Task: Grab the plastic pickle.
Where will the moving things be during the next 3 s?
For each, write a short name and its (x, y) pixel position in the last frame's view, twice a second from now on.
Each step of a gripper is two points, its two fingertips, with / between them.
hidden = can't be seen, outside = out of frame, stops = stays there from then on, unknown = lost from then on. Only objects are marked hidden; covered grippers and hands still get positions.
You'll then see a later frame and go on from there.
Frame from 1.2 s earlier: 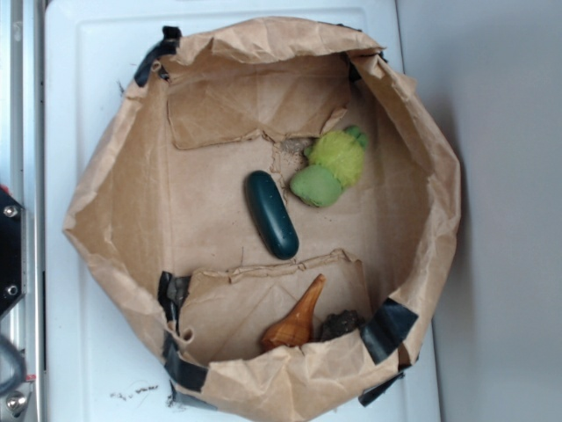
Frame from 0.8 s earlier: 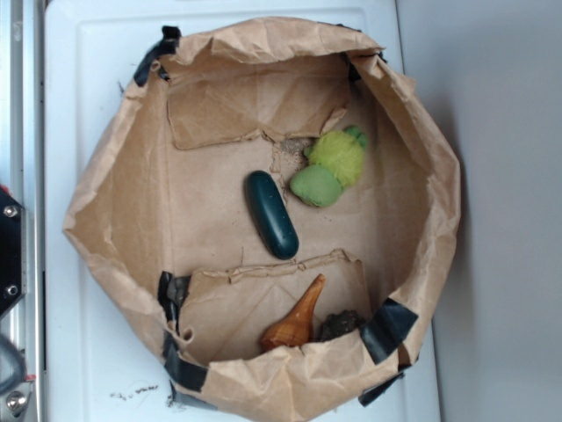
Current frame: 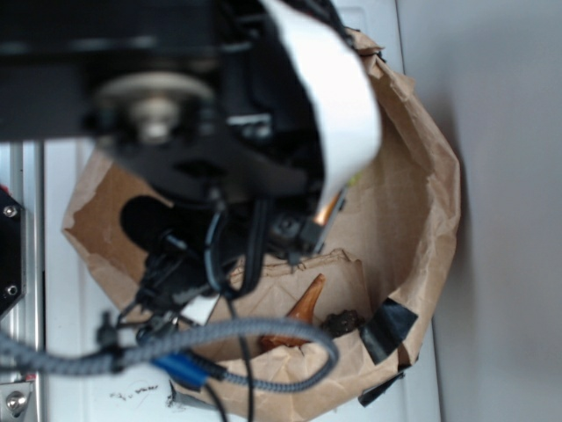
green plush turtle: (329, 167) (329, 167) (329, 167) (330, 166) (334, 164) (337, 159) (339, 147)
robot gripper: (227, 180)/(316, 211) (232, 177)/(316, 207) (237, 208)/(307, 207) (247, 224)/(312, 208) (257, 224)/(306, 212) (263, 224)/(298, 215) (260, 221)/(295, 211)

